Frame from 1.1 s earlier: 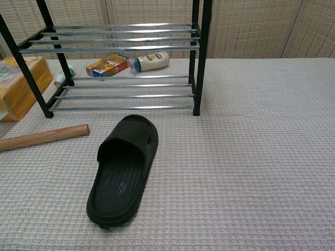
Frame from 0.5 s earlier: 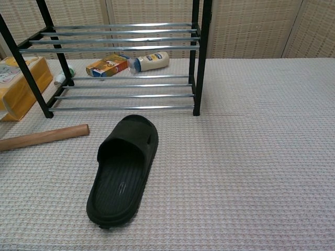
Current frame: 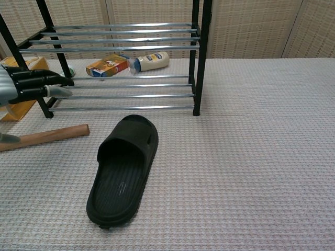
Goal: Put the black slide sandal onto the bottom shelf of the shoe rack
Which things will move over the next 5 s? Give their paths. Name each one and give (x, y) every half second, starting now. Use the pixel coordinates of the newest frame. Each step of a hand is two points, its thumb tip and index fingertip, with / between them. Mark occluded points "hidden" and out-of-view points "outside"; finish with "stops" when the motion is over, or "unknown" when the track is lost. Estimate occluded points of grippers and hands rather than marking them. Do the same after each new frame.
black slide sandal: (123, 169) (123, 169) (123, 169) (123, 169) (124, 170) (125, 173) (121, 159) (114, 133) (119, 116) (120, 109) (117, 102)
five-fingered robot hand: (19, 140)/(71, 94) (57, 149)/(116, 129) (85, 150)/(147, 140) (90, 151)/(154, 145) (96, 154)/(159, 150) (99, 160)/(158, 156) (95, 151)/(151, 142) (88, 133)/(142, 116) (94, 118)/(144, 101) (97, 110)/(143, 95) (95, 106)/(137, 89)

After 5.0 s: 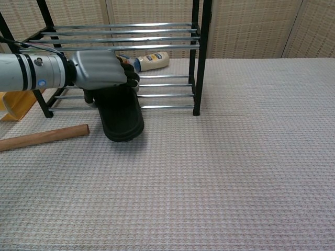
black slide sandal: (117, 102) (116, 99) (117, 102) (118, 103) (118, 103) (118, 103) (116, 101) (112, 97) (108, 94) stops
five-fingered robot hand: (95, 106)/(137, 89) (93, 105)/(141, 83) (86, 112)/(136, 89) (88, 134)/(146, 108) (97, 156)/(157, 135) (95, 157)/(148, 138) (90, 147)/(138, 129) (87, 139)/(133, 121) (82, 136)/(127, 117) (65, 139)/(110, 111) (32, 142)/(77, 96)

